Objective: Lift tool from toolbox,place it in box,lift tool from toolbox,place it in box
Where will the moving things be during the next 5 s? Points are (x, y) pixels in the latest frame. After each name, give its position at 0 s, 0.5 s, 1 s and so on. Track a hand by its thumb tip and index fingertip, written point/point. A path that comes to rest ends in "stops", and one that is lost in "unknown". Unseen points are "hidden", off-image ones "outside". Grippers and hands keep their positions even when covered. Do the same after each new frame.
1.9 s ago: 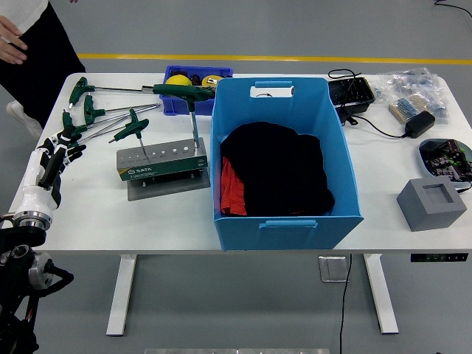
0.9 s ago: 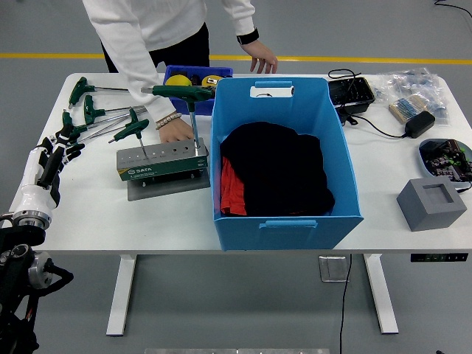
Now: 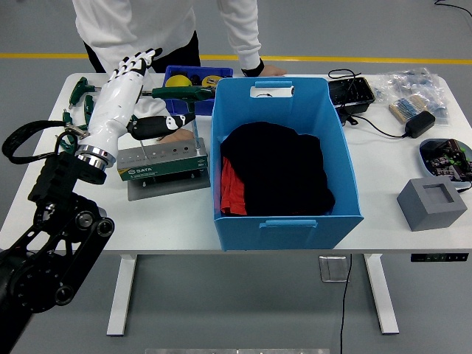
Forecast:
white and black robot hand: (194, 116)/(162, 50) (217, 133)/(199, 69) (223, 116)/(208, 52) (217, 114)/(203, 70) (209, 116)/(193, 77) (206, 114)/(187, 77) (206, 118)/(185, 82) (206, 115)/(184, 82) (208, 107)/(178, 83) (209, 97)/(178, 85) (209, 97)/(182, 83)

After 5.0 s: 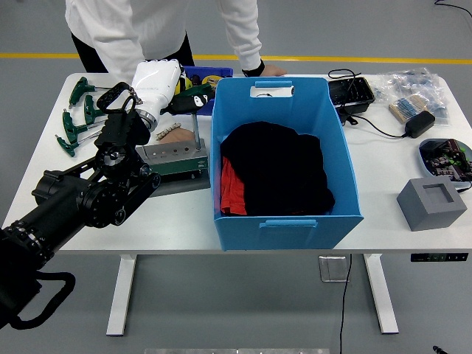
large green T-handle hex key: (191, 109) (189, 109) (189, 110) (189, 110) (189, 110) (188, 111) (191, 107) (199, 98) (205, 85) (211, 69) (229, 22)
small green T-handle hex key: (136, 139) (136, 139) hidden hidden hidden (136, 139) (137, 139) (142, 137) (147, 133) stops
white and black robot hand: (209, 97)/(182, 83) (218, 105)/(190, 84) (216, 114)/(189, 84) (215, 114)/(188, 85) (214, 112)/(184, 86) (210, 113)/(181, 87) (206, 106)/(184, 83) (214, 95)/(194, 76) (219, 83)/(201, 61) (225, 69)/(207, 44) (240, 22)/(215, 2)
human hand with bead bracelet on the left: (196, 140)/(186, 152) (196, 140)/(186, 152) (196, 140)/(186, 152) (196, 140)/(186, 152) (196, 140)/(186, 152) (196, 140)/(186, 152) (197, 140)/(186, 152) (199, 140)/(188, 151) (199, 138)/(188, 148) (199, 137)/(187, 148) (192, 136)/(178, 142)

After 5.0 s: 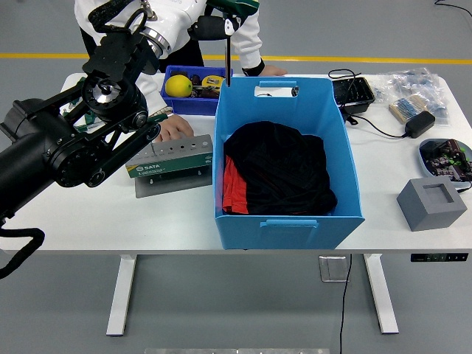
large green T-handle hex key: (229, 22) (282, 63) (284, 123) (279, 158) (260, 154) (268, 160) stops
small green T-handle hex key: (147, 131) hidden hidden (143, 134) (143, 134) (142, 133) (145, 135) (138, 138) stops
white and black robot hand: (240, 22)/(215, 2) (293, 65)/(275, 28) (295, 125)/(282, 94) (294, 160)/(285, 133) (299, 148)/(294, 122) (333, 123)/(331, 81) (268, 83)/(255, 44) (218, 131)/(213, 94) (178, 153)/(175, 123) (166, 161)/(161, 135) (159, 166)/(151, 143)
human hand with bead bracelet on the left: (192, 136)/(178, 142) (176, 136)/(163, 146) (170, 139)/(157, 150) (167, 141)/(153, 153) (167, 142)/(153, 154) (167, 142)/(153, 154) (170, 142)/(156, 153) stops
human hand with black watch on the right: (251, 78)/(271, 82) (262, 75)/(277, 89) (259, 78)/(272, 93) (257, 79)/(268, 95) (256, 79)/(268, 95) (255, 79)/(268, 94) (247, 77)/(267, 82) stops

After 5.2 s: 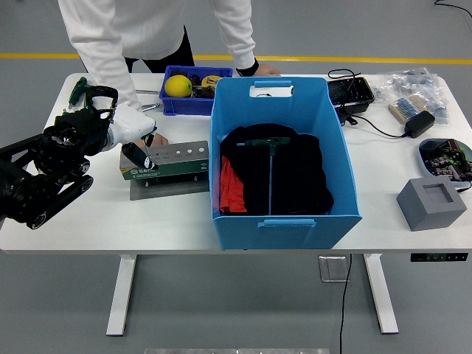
small green T-handle hex key: (140, 141) (141, 141) (141, 141) (139, 143) (142, 140) (147, 129) (154, 114) (180, 90) (254, 105) (287, 147) (251, 209)
white and black robot hand: (158, 167)/(148, 145) (159, 167)/(146, 148) (159, 166)/(143, 147) (159, 166)/(141, 146) (153, 160)/(141, 142) (157, 143)/(145, 130) (170, 125)/(151, 114) (198, 103)/(174, 91) (271, 117)/(248, 102) (300, 152)/(302, 126) (292, 160)/(296, 131)
human hand with bead bracelet on the left: (168, 143)/(158, 153) (168, 143)/(158, 153) (168, 143)/(158, 153) (171, 148)/(158, 155) (172, 148)/(159, 155) (173, 149)/(162, 155) (174, 149)/(162, 156) (167, 137)/(157, 145) (142, 90)/(133, 103) outside outside
human hand with black watch on the right: (246, 78)/(266, 82) (246, 78)/(266, 82) (246, 78)/(266, 82) (246, 78)/(266, 82) (246, 78)/(266, 82) (246, 78)/(266, 82) (246, 78)/(266, 82) (246, 78)/(266, 82) (242, 74)/(260, 78) (202, 53)/(213, 59) (82, 38)/(95, 49)

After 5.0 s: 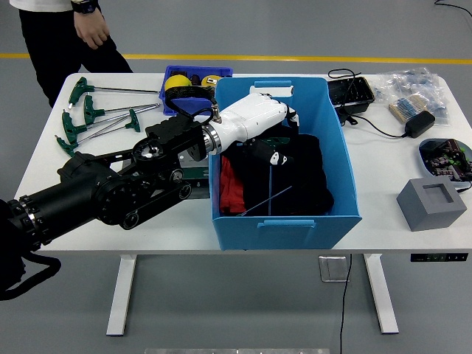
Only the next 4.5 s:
white and black robot hand: (292, 160)/(296, 131) (269, 116)/(263, 87) (180, 91)/(170, 80) (129, 129)/(134, 115) (112, 126)/(126, 125) (121, 84)/(140, 116) (122, 74)/(130, 125) (117, 72)/(126, 123) (86, 59)/(119, 87) (75, 63)/(105, 68)

